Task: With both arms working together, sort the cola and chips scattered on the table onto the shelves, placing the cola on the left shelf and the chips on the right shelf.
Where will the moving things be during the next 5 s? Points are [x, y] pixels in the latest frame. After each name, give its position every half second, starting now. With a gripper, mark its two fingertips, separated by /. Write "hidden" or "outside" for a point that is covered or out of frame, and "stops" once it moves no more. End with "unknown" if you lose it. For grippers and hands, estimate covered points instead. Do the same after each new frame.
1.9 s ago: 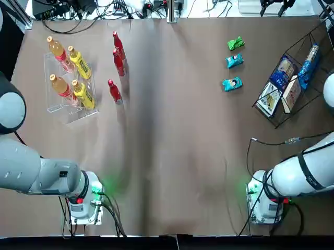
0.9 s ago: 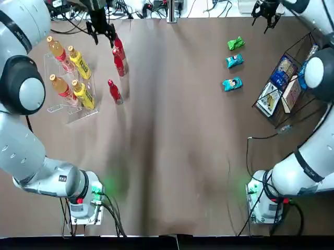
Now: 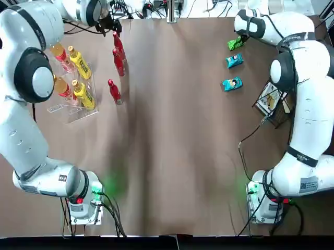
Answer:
red cola bottle: [119, 46] [119, 46] [119, 46] [119, 46] [119, 46] [111, 43] [100, 40] [72, 47] [42, 60] [42, 67] [41, 78]
green chip bag: [235, 43] [235, 43] [236, 43] [236, 43] [236, 42] [257, 33] [284, 23] [309, 16] hidden [333, 30] [333, 31]
left gripper: [104, 36]/[119, 36] [109, 38]/[123, 38] [110, 37]/[121, 37] [111, 37]/[117, 36] [111, 37]/[116, 35] [103, 31]/[109, 29] [92, 24]/[98, 23] [63, 29]/[70, 29] [31, 43]/[39, 44] [31, 51]/[39, 52] [30, 62]/[38, 64]
right gripper: [238, 39]/[243, 43] [237, 40]/[242, 44] [238, 40]/[241, 43] [239, 41]/[241, 43] [239, 40]/[241, 41] [259, 29]/[262, 30] [286, 16]/[289, 17] [312, 8]/[315, 9] outside outside outside

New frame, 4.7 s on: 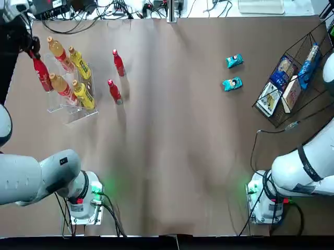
red cola bottle: [42, 72] [41, 82] [46, 87] [45, 90] [43, 92] stops
red cola bottle: [119, 64] [119, 64] [119, 64] [119, 64] [119, 64] [119, 64] [119, 64] [119, 64] [120, 64] [114, 62] [87, 52]
teal chip bag: [234, 61] [234, 61] [234, 61] [234, 61] [234, 61] [234, 61] [234, 61] [235, 62] [235, 60] [243, 56] [255, 47]
left gripper: [30, 56]/[38, 58] [30, 67]/[37, 69] [34, 71]/[42, 72] [32, 58]/[45, 61] [29, 46]/[49, 51] [84, 43]/[100, 44] [106, 48]/[121, 50] [113, 52]/[123, 54] [114, 53]/[121, 55] [109, 53]/[114, 53] [81, 40]/[87, 40]
right gripper: outside outside [316, 20]/[327, 26] [287, 29]/[296, 34] [258, 38]/[265, 42] [243, 45]/[247, 52] [236, 48]/[240, 55] [234, 57]/[239, 62] [237, 56]/[239, 58] [244, 51]/[246, 53] [257, 41]/[260, 43]

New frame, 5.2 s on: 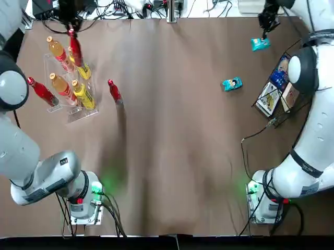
red cola bottle: [76, 48] [48, 53] [43, 64] [43, 70] [45, 71] [42, 77] stops
teal chip bag: [260, 44] [294, 35] [323, 25] hidden hidden hidden [331, 39] hidden hidden hidden [331, 39]
left gripper: [69, 34]/[76, 35] [39, 37]/[45, 39] [33, 49]/[40, 52] [33, 56]/[40, 58] [35, 57]/[42, 59] [30, 47]/[42, 55] [64, 42]/[79, 49] [101, 69]/[116, 76] [104, 83]/[119, 88] [104, 88]/[118, 93] [107, 89]/[117, 92]
right gripper: [262, 37]/[265, 39] [295, 27]/[298, 28] [324, 18]/[327, 19] outside outside [319, 32]/[332, 31] [306, 33]/[318, 32] [273, 37]/[283, 39] [253, 55]/[261, 59] [237, 70]/[244, 76] [232, 76]/[237, 82]

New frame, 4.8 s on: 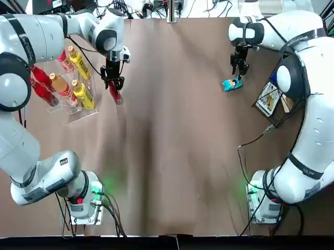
red cola bottle: [115, 92] [115, 92] [115, 92] [114, 92] [113, 93] [113, 92] [113, 92] [113, 92] [109, 86] [93, 65] [68, 50]
teal chip bag: [331, 39] [331, 39] [331, 39] [331, 39] [331, 39] hidden hidden [331, 39] [331, 39] [329, 42] [324, 41]
teal chip bag: [232, 84] [232, 84] [233, 84] [235, 81] [243, 70] [262, 59] [289, 55] [315, 51] [327, 53] [323, 61] [318, 59]
left gripper: [106, 89]/[117, 92] [107, 90]/[115, 93] [108, 91]/[113, 94] [105, 75]/[107, 77] [99, 62]/[103, 63] [100, 67]/[106, 69] [103, 74]/[108, 77] [105, 82]/[111, 84] [103, 80]/[109, 82] [84, 56]/[90, 58] [57, 40]/[63, 42]
right gripper: [233, 74]/[239, 81] [230, 77]/[235, 85] [231, 80]/[234, 86] [234, 78]/[236, 81] [243, 67]/[245, 69] [261, 55]/[264, 57] [288, 49]/[291, 51] [315, 43]/[318, 45] [326, 45]/[330, 47] [314, 47]/[328, 49] [306, 38]/[323, 40]

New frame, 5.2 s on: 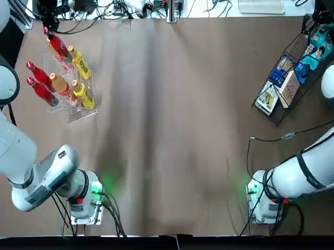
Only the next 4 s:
red cola bottle: [58, 46] [42, 41] [39, 45] [39, 51] [42, 56] [42, 59] stops
teal chip bag: [322, 40] [326, 43] [327, 45] stops
teal chip bag: [317, 57] [319, 63] [320, 64] stops
left gripper: [46, 35]/[52, 38] [29, 28]/[34, 31] [26, 32]/[31, 35] [27, 38]/[31, 42] [30, 42]/[34, 46] [47, 36]/[53, 45] [79, 26]/[92, 39] [85, 19]/[102, 26] [65, 16]/[84, 20]
right gripper: [304, 34]/[320, 36] [315, 27]/[331, 29] [302, 22]/[319, 26] [282, 19]/[302, 25] [274, 14]/[293, 18] [272, 13]/[290, 16] [271, 17]/[290, 16] [276, 18]/[296, 18] [274, 14]/[293, 13]

